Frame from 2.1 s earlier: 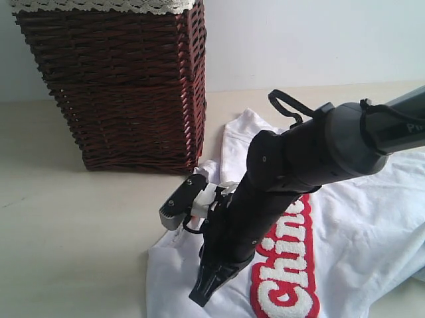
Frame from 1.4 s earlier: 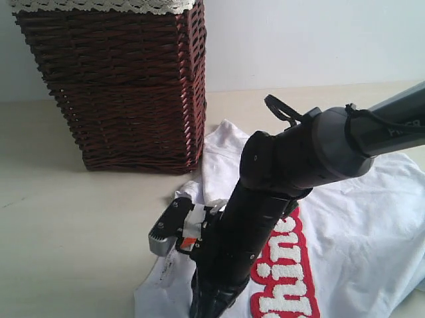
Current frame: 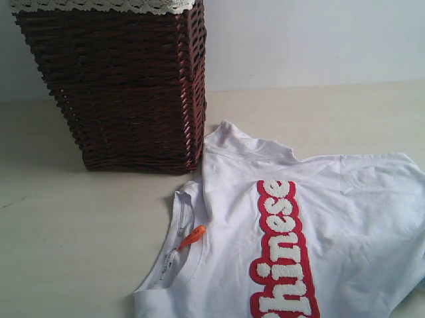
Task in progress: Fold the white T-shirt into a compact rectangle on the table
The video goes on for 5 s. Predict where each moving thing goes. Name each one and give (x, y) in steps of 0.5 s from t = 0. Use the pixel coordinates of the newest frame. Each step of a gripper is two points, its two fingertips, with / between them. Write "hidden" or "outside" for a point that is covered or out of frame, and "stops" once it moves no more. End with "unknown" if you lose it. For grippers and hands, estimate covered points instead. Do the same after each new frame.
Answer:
white T-shirt with red lettering: (299, 240) (299, 240) (299, 240) (302, 242) (303, 242) (303, 242) (303, 242) (303, 242) (303, 242) (315, 239) (322, 238)
robot's right gripper: outside outside outside outside outside outside outside outside outside outside (405, 177)/(405, 176)

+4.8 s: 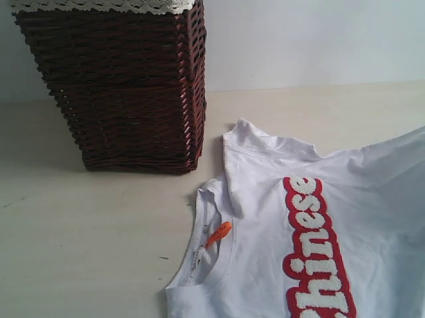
white T-shirt with red lettering: (322, 237) (321, 238) (317, 244) (317, 244) (317, 244) (317, 244) (317, 244) (319, 242) (322, 239) stops
robot's right gripper: outside (371, 236)/(372, 233) outside/(381, 315) (373, 179)/(393, 154) (400, 212)/(403, 183) outside/(424, 196) (418, 238)/(412, 217) (410, 192)/(410, 191) outside (424, 130)/outside outside

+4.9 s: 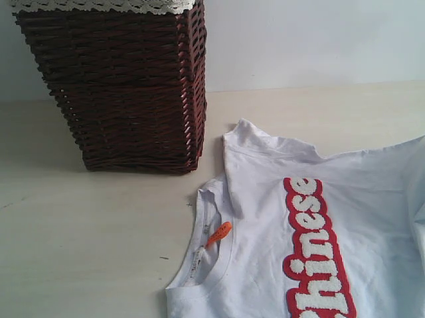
white T-shirt with red lettering: (322, 238) (322, 238) (322, 238) (322, 238) (322, 238) (322, 238) (323, 238) (332, 236) (339, 235) stops

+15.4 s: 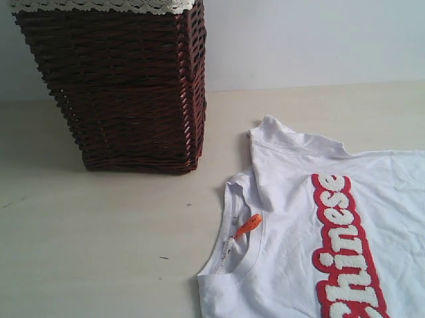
white T-shirt with red lettering: (343, 237) (343, 237) (343, 237) (343, 237) (343, 237) (343, 237) (343, 237) (343, 237) (344, 236) (338, 233) (329, 230)
robot's left gripper: outside outside outside outside (4, 198)/(4, 198) (88, 168)/(89, 169) (221, 206)/(234, 238) (245, 167)/(263, 192) (251, 197)/(264, 216) (246, 194)/(247, 196) (222, 198)/(224, 200)
robot's right gripper: outside/(397, 52) outside outside stops

